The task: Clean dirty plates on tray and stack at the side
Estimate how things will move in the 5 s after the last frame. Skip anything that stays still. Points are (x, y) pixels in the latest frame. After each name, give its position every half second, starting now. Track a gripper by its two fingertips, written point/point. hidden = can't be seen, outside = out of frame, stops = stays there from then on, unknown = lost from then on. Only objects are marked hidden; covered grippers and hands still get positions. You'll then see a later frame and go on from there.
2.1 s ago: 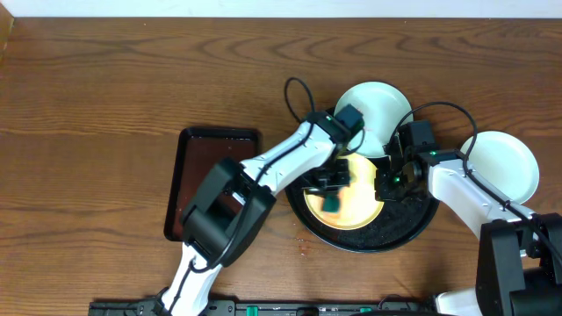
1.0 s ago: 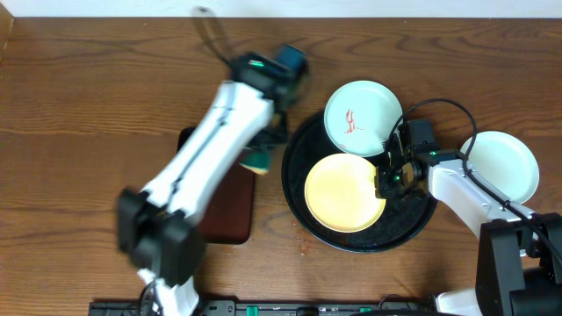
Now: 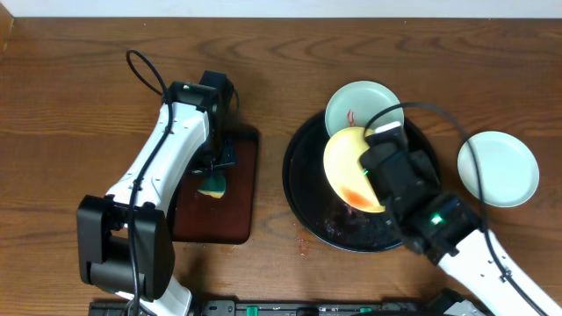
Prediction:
robot's right gripper: (401, 157)/(401, 157) (381, 160)/(381, 160) stops

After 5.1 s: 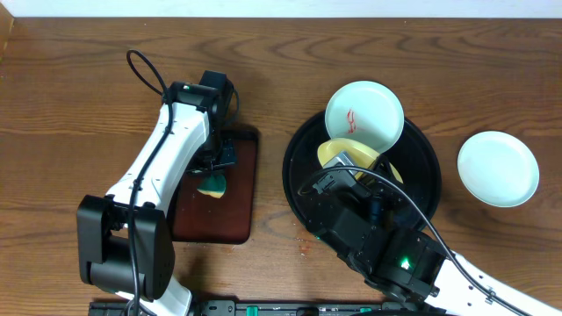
yellow plate: (361, 169) (371, 164) (409, 154) (480, 153) (501, 166) stops
pale green plate: (364, 118) (364, 118) (364, 118) (364, 118) (364, 118) (364, 118) (364, 118) (364, 121) (373, 134) (363, 178) (362, 185)
robot's right gripper: (382, 158)/(382, 158) (390, 157)/(390, 157) (447, 152)/(447, 152) (528, 180)/(528, 180) (524, 175)/(537, 192) (412, 121)/(434, 125) (398, 122)/(415, 122) (399, 132)/(399, 132) (415, 137)/(415, 137) (403, 183)/(403, 183) (391, 181)/(403, 182)

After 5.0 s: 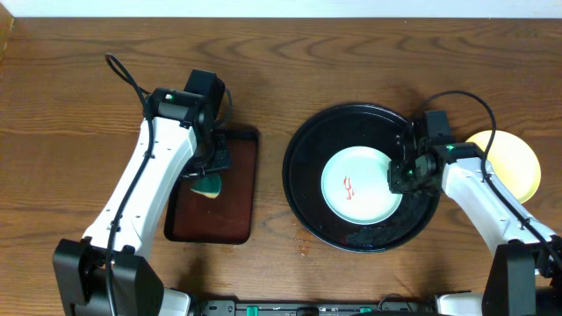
green and yellow sponge: (207, 178) (210, 180) (213, 182) (216, 183) (217, 183) (218, 187) (220, 196) (220, 181) (248, 162) (336, 164) (357, 186)
dark rectangular water tray: (212, 185) (212, 185) (212, 185) (212, 187) (212, 192) stops
robot's left gripper: (205, 171)/(207, 170) (206, 167)/(208, 167) (207, 172)/(210, 171) (215, 190)/(217, 190) (214, 198)/(216, 197) (215, 180)/(217, 180) (219, 199)/(221, 198) (218, 179)/(219, 178) (246, 156)/(248, 156) (335, 164)/(337, 164) (363, 195)/(366, 195)

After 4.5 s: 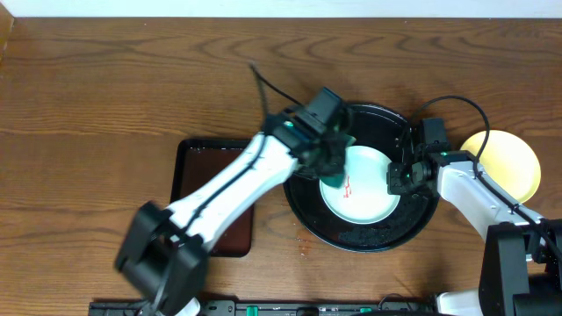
pale green plate: (360, 185) (360, 185) (357, 184) (354, 184) (351, 184) (348, 184) (343, 184) (338, 185) (340, 181) (346, 173) (341, 172)
green and yellow sponge: (336, 164) (357, 186) (353, 192) (355, 188) (357, 185) (351, 179) (314, 168) (277, 156) (243, 164) (213, 183) (206, 187)
round black tray: (362, 177) (362, 177) (361, 176) (358, 176) (356, 175) (354, 175) (349, 175) (344, 175) stops
robot's left gripper: (335, 164)/(337, 164) (363, 195)/(366, 195) (332, 192)/(334, 192) (326, 178)/(329, 177) (364, 181)/(367, 180) (335, 183)/(337, 183) (300, 174)/(302, 173) (276, 151)/(278, 151) (203, 153)/(206, 153) (202, 184)/(204, 184) (201, 184)/(205, 183)
robot's right gripper: (397, 183)/(397, 183) (397, 184)/(397, 184) (394, 189)/(394, 189) (388, 189)/(388, 189) (388, 185)/(388, 185) (385, 185)/(385, 185) (375, 187)/(375, 187) (375, 187)/(375, 187) (381, 170)/(381, 170) (385, 156)/(385, 156) (367, 160)/(367, 160)

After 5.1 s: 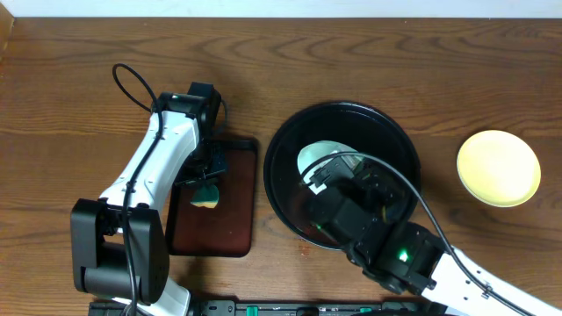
pale green plate: (339, 172) (342, 172) (344, 172) (347, 171) (349, 170) (350, 170) (349, 169) (356, 164) (381, 152) (411, 139) (442, 138)
robot's right gripper: (366, 160)/(366, 160) (367, 160)/(367, 160) (368, 160)/(368, 160) (370, 158)/(370, 158) (371, 158)/(371, 158) (371, 158)/(371, 158) (370, 157)/(370, 157) (375, 149)/(375, 149) (375, 153)/(375, 153) (415, 144)/(415, 144) (510, 161)/(510, 161)

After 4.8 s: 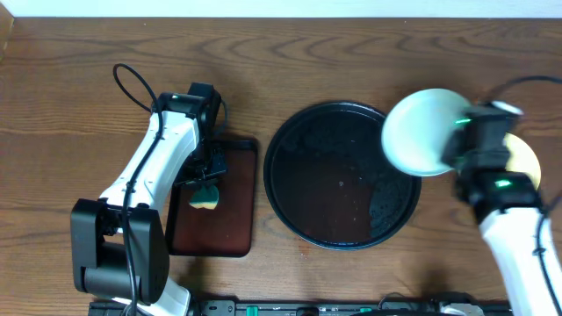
pale green plate: (429, 132) (460, 148) (491, 164) (498, 168) stops
robot's left gripper: (200, 185)/(205, 184) (201, 185)/(205, 184) (202, 184)/(204, 184) (202, 176)/(212, 174) (165, 170)/(195, 165) (125, 228)/(171, 224) (125, 237)/(171, 232) stops
robot's right gripper: (480, 144)/(480, 144) (526, 183)/(526, 183) (522, 155)/(537, 177) (434, 150)/(459, 156) (362, 199)/(400, 178) (362, 214)/(399, 194) (366, 221)/(404, 198) (392, 199)/(440, 179) (384, 193)/(430, 173) (382, 194)/(426, 176) (382, 194)/(426, 176)

